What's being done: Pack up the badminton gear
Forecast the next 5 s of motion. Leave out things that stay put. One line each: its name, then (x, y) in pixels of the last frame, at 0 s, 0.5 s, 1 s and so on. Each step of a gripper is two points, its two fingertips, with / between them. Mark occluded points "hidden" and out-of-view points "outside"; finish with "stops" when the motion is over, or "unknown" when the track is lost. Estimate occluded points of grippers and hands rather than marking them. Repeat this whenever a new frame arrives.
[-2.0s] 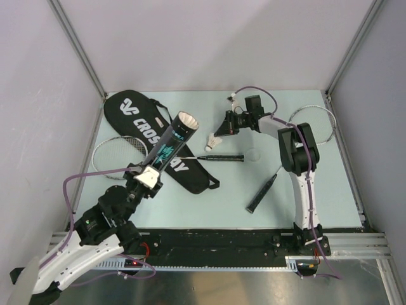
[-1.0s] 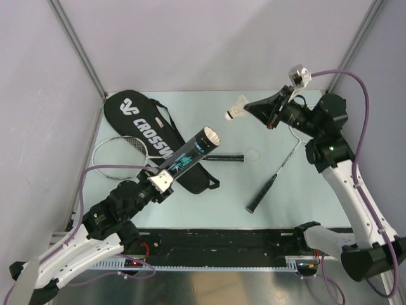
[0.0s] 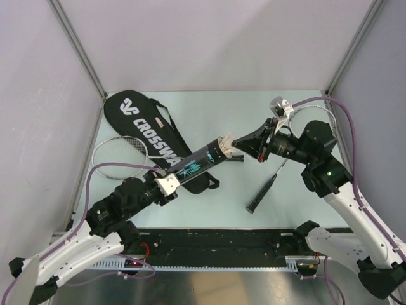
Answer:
white shuttlecock: (225, 144) (221, 148) (218, 151) hidden hidden hidden hidden (214, 147) stops
black shuttlecock tube: (190, 168) (190, 168) (188, 169) (187, 169) (187, 170) (188, 170) (186, 168) (185, 167) stops
robot's right gripper: (232, 142)/(232, 142) (221, 148)/(221, 148) (219, 152)/(219, 152) (214, 153)/(214, 153) (212, 153)/(212, 153) (210, 155)/(210, 155) (220, 157)/(224, 148) (233, 146)/(240, 138) (249, 137)/(260, 139) (260, 150)/(268, 155) (258, 156)/(264, 159)

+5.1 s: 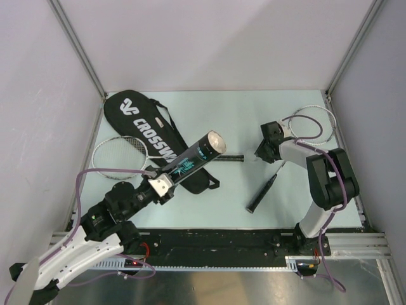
white shuttlecock: (213, 144) (213, 144) (213, 144) (220, 149) (231, 160) (232, 162) (231, 163) (231, 163) (231, 163) (230, 163) hidden
black shuttlecock tube: (184, 165) (183, 165) (183, 165) (190, 167) (198, 173) (198, 174) (198, 175) (198, 175) (197, 175) (196, 175) (194, 178)
clear round tube lid: (252, 155) (253, 155) (259, 149) (263, 131) (250, 141) (243, 153) (239, 159) (237, 161) (236, 162) (233, 164) (229, 169)
robot's right gripper: (259, 155)/(264, 158) (262, 156)/(262, 156) (268, 149)/(268, 149) (269, 129)/(269, 129) (254, 138)/(254, 138) (245, 155)/(245, 155) (241, 158)/(241, 158) (240, 156)/(240, 156) (237, 159)/(240, 156) (231, 161)/(234, 158) (227, 167)/(228, 165)

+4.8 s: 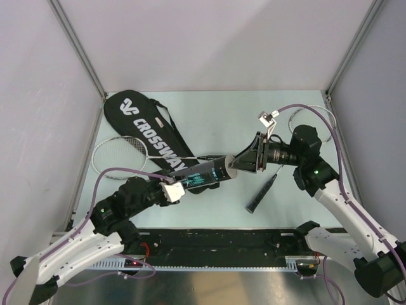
black shuttlecock tube: (195, 177) (193, 180) (191, 180) (190, 176) (187, 161) (188, 128) (201, 101) (208, 98) (216, 103) (221, 104) (221, 104)
clear round tube lid: (231, 166) (226, 173) (222, 174) (221, 165) (212, 134) (201, 78) (198, 46) (185, 54) (185, 77) (188, 88) (188, 88)
robot's left gripper: (171, 172)/(179, 188) (174, 174)/(181, 190) (176, 173)/(183, 189) (175, 173)/(182, 189) (177, 162)/(189, 177) (184, 138)/(199, 148) (202, 108)/(218, 109) (212, 110)/(225, 103) (213, 117)/(226, 105) (198, 126)/(214, 114) (146, 141)/(159, 127)
robot's right gripper: (228, 165)/(229, 162) (227, 168)/(226, 167) (224, 168)/(224, 164) (221, 164)/(222, 160) (244, 160)/(250, 147) (241, 162)/(250, 154) (252, 163)/(267, 160) (259, 167)/(274, 165) (256, 166)/(272, 167) (252, 161)/(268, 163) (239, 162)/(255, 163)

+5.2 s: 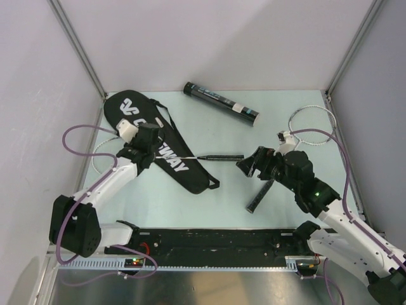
white racket with black grip: (167, 158) (167, 158) (167, 158) (168, 158) (170, 160) (171, 160) (176, 159) (180, 155) (199, 144) (234, 130) (258, 125)
robot's left gripper: (146, 148)/(154, 139) (155, 154)/(159, 147) (158, 160)/(162, 154) (160, 159)/(161, 156) (162, 155)/(162, 155) (161, 156)/(161, 156) (167, 151)/(167, 151) (167, 149)/(172, 143) (167, 147)/(179, 138) (175, 152)/(186, 146) (195, 164)/(207, 161)
robot's right gripper: (238, 163)/(254, 164) (240, 163)/(256, 163) (241, 162)/(257, 162) (241, 162)/(257, 162) (232, 164)/(248, 161) (206, 177)/(218, 174) (194, 185)/(202, 183) (197, 183)/(197, 183) (212, 170)/(214, 170) (239, 159)/(241, 159) (256, 160)/(258, 161)

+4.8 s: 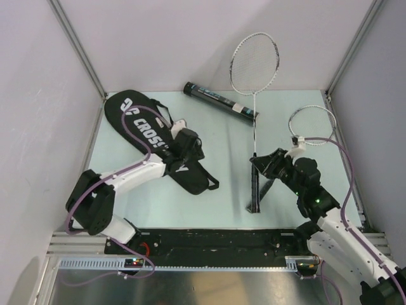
white racket with black grip: (255, 123) (262, 126) (262, 128) (262, 130) (262, 132) (262, 132) (260, 136) (246, 152) (231, 169) (221, 182) (218, 187)
black Crossway racket bag: (156, 139) (156, 139) (154, 143) (152, 146) (152, 146) (152, 146) (152, 149) (154, 154) (156, 158) (157, 161) (158, 161)
robot's left gripper: (190, 156)/(202, 152) (195, 174)/(207, 172) (171, 192)/(183, 188) (156, 149)/(167, 145) (165, 152)/(174, 149) (169, 158)/(174, 157) (173, 159)/(173, 159) (169, 165)/(169, 165) stops
robot's right gripper: (252, 159)/(254, 159) (259, 163)/(261, 163) (261, 164)/(263, 164) (261, 166)/(264, 166) (262, 168)/(264, 168) (262, 169)/(264, 169) (261, 171)/(263, 171) (239, 185)/(241, 185) (231, 203)/(232, 203) (235, 205)/(236, 206) (232, 210)/(234, 210)

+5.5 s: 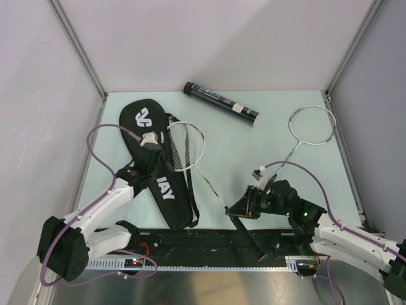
white racket with black grip: (216, 191) (202, 183) (189, 172) (182, 164) (179, 161) (177, 162) (177, 162) (176, 163) hidden hidden hidden
black Crossway racket bag: (158, 161) (164, 163) (170, 166) (172, 165) (171, 163) (171, 162) (173, 161) (174, 160) (172, 163) (168, 166) (165, 165)
robot's left gripper: (171, 166)/(171, 166) (179, 168)/(179, 168) (184, 176)/(184, 176) (185, 177)/(185, 177) (183, 180)/(185, 178) (173, 170)/(184, 166) (177, 171)/(177, 171) (175, 169)/(175, 169) (173, 172)/(173, 172) (172, 172)/(172, 172) (161, 171)/(161, 171)
robot's right gripper: (226, 213)/(228, 213) (217, 212)/(219, 213) (197, 190)/(198, 191) (192, 182)/(193, 182) (185, 180)/(187, 180) (183, 183)/(185, 183) (182, 181)/(184, 181) (181, 184)/(184, 184) (187, 175)/(199, 176) (244, 170)/(258, 178) (261, 172)/(273, 182)

